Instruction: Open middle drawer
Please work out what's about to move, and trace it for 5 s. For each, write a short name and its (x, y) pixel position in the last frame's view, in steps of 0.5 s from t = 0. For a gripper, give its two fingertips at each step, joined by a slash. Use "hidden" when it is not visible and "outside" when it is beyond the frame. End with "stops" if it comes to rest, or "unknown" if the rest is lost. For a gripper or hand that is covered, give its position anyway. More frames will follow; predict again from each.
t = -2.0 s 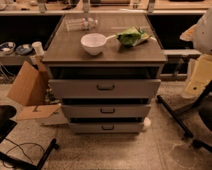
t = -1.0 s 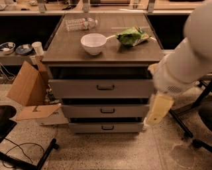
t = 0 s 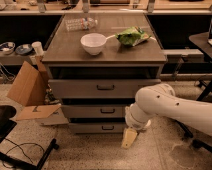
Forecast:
gray drawer with black handle: (106, 109) (106, 109) (106, 109) (106, 109) (106, 109) (106, 109) (106, 109) (106, 109) (106, 110) (106, 113) (106, 118)
robot gripper: (125, 147)/(125, 142) (124, 150)/(124, 144) (124, 152)/(124, 141) (125, 147)/(125, 136) (127, 142)/(126, 130) (128, 137)/(127, 125) (128, 133)/(127, 120) (127, 131)/(126, 116) (125, 130)/(126, 118) (125, 128)/(125, 121) (126, 126)/(126, 123)

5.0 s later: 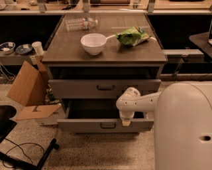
gray drawer with black handle: (106, 118) (106, 118) (106, 118) (106, 120) (106, 120) (106, 120) (106, 120) (106, 120) (106, 120) (106, 122) (106, 125)
robot gripper: (126, 126)/(126, 123) (126, 126)/(127, 123) (127, 126)/(127, 124) (128, 129)/(128, 126) (128, 129)/(128, 126) (128, 130)/(128, 126) (129, 132)/(128, 125) (129, 139)/(129, 124) (130, 143)/(130, 128) (133, 144)/(133, 137) (134, 142)/(134, 138)

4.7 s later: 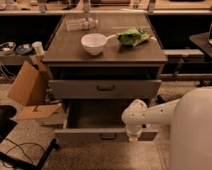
gray drawer with black handle: (106, 123) (106, 125) (106, 127) (106, 128) (106, 129) stops
robot gripper: (133, 142)/(133, 138) (134, 142)/(134, 139) (135, 144)/(135, 140) (137, 146)/(137, 142) (138, 147)/(138, 144) (139, 148)/(139, 145) (140, 149)/(139, 145) (139, 149)/(139, 145) (139, 157)/(138, 146) (139, 165)/(138, 148) (139, 165)/(138, 152)

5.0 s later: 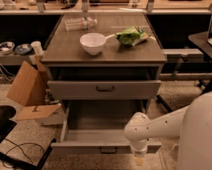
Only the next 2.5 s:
gray drawer with black handle: (106, 130) (106, 133) (106, 135) (106, 137) stops
robot gripper: (139, 165)/(138, 152) (140, 165)/(139, 155) (141, 165)/(140, 159) (142, 165)/(141, 162) stops

